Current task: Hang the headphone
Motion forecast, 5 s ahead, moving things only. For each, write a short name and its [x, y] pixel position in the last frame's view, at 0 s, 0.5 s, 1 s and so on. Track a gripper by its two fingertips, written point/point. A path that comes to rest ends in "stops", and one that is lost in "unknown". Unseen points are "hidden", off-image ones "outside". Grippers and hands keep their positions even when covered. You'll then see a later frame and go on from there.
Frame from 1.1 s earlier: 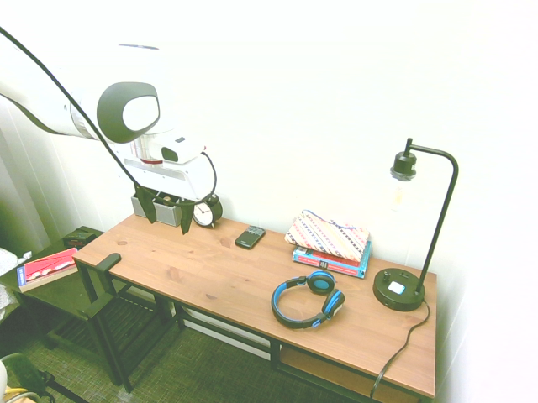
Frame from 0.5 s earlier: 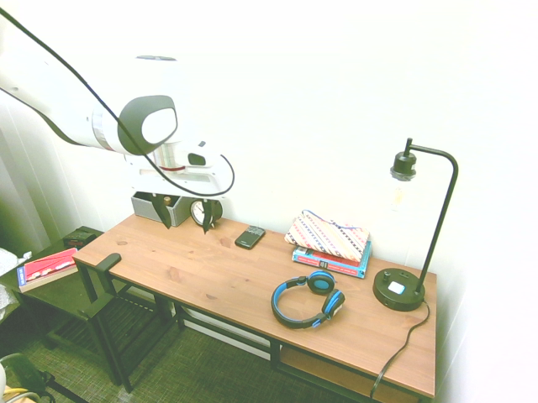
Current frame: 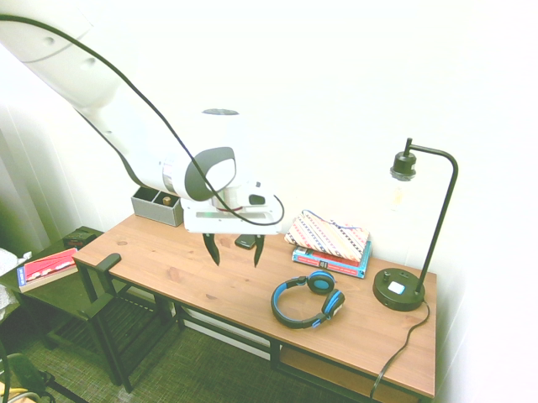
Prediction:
black and blue headphones: [308, 300] [308, 300] [308, 300] [306, 301] [303, 303] [225, 285] [148, 266] [120, 282] [99, 304] [81, 323] [104, 314]
gripper: [258, 266]/[224, 265] [289, 305]/[255, 302] [292, 310]/[260, 305] [283, 310]/[262, 306] [273, 309]/[265, 307] [239, 268]/[239, 267] [141, 250]/[140, 250] [77, 264]/[76, 264] [67, 290]/[67, 290] [71, 306]/[70, 305] [79, 298]/[76, 295]

